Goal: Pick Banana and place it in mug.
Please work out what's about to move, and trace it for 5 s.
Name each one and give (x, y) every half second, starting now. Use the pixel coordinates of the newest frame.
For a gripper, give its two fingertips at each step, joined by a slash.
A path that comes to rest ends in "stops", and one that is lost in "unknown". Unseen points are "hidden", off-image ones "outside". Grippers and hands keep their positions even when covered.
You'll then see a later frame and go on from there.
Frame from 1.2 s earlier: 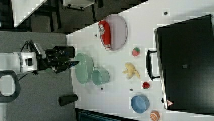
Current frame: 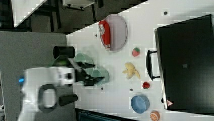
yellow peeled banana toy: (131, 71) (131, 71) (131, 71) (131, 71) (129, 68) (113, 70) (94, 73) (75, 76) (78, 79) (82, 83) (87, 84)
black robot gripper: (105, 78)/(96, 66) (120, 78)/(112, 67) (133, 77)/(124, 68) (139, 76)/(130, 68) (134, 70)/(129, 66) (118, 71)/(113, 67) (100, 74)/(93, 69) (81, 77)/(74, 71) (83, 81)/(78, 75) (87, 85)/(82, 80) (89, 86)/(85, 80)

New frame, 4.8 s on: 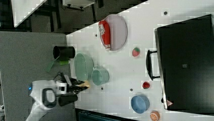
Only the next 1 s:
yellow peeled banana toy: (84, 85) (91, 82) (97, 79)
black robot gripper: (89, 87)/(85, 82) (89, 85)/(85, 78) (89, 83)/(85, 73)

